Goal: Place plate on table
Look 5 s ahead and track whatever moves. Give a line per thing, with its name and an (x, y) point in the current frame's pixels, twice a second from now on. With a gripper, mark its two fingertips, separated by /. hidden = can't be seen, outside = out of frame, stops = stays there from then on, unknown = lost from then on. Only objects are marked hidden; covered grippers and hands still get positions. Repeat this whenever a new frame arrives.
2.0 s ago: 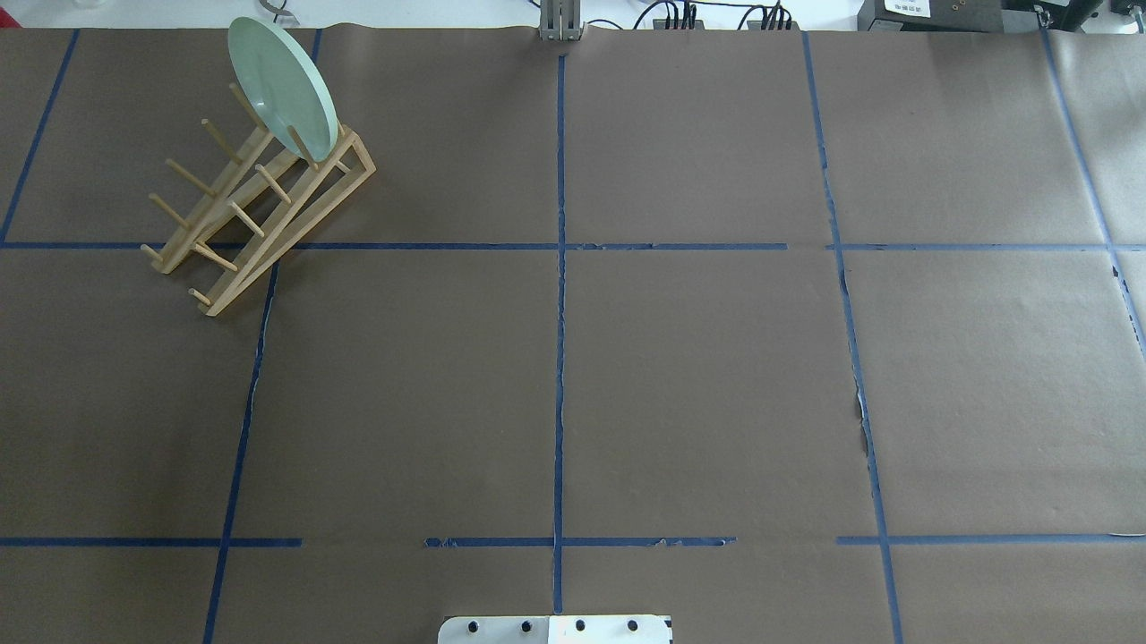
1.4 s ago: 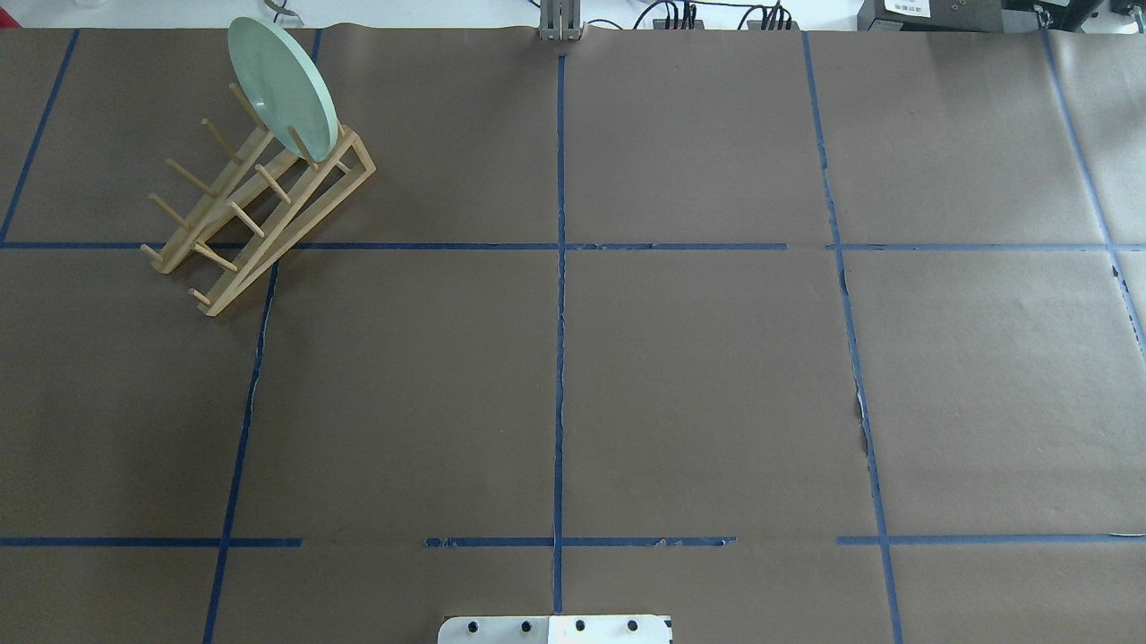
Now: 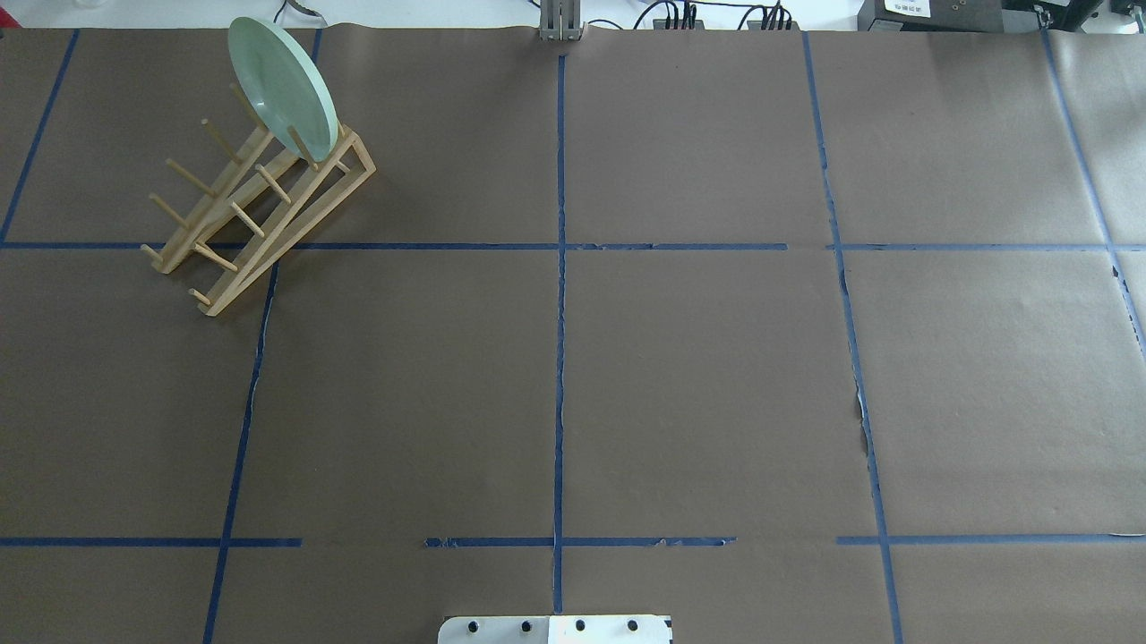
pale green plate: (283, 89) (283, 89) (283, 89) (283, 89) (283, 89) (283, 89) (283, 89) (286, 89) (281, 84) (272, 75) (220, 32)
robot's left gripper: (3, 28)/outside (141, 58)/outside (226, 82)/(239, 14) (268, 85)/(283, 29) (281, 71)/(289, 40) (285, 67)/(291, 42) (287, 65)/(294, 43) (289, 58)/(292, 48) (277, 35)/(277, 33) (259, 12)/(260, 10) outside

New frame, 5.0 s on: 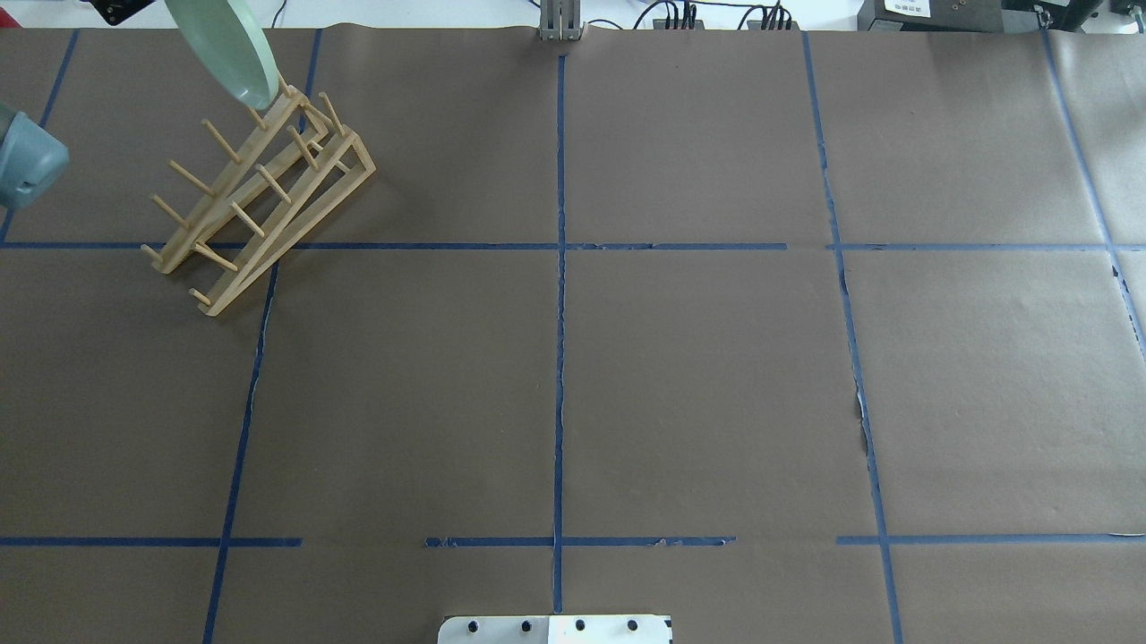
pale green plate: (220, 32) (206, 19) (209, 29) (255, 109) (319, 221) (370, 324) (379, 354) (394, 378) (403, 400) stops
robot's left gripper: outside outside outside (293, 63)/(295, 61) (400, 223)/(402, 222) (446, 354)/(448, 354) (442, 403)/(444, 404) (436, 407)/(457, 414) (426, 390)/(494, 410) (384, 286)/(467, 304) (181, 107)/(266, 142)

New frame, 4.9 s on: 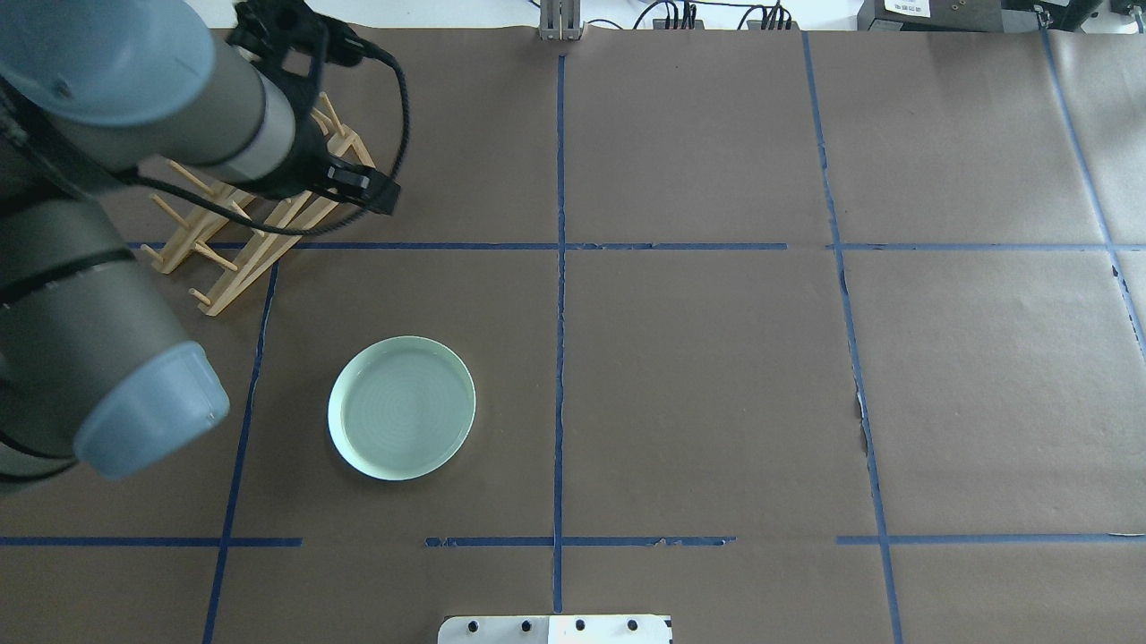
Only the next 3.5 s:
robot's left gripper: (261, 155)/(346, 185) outside/(42, 96) outside outside stops

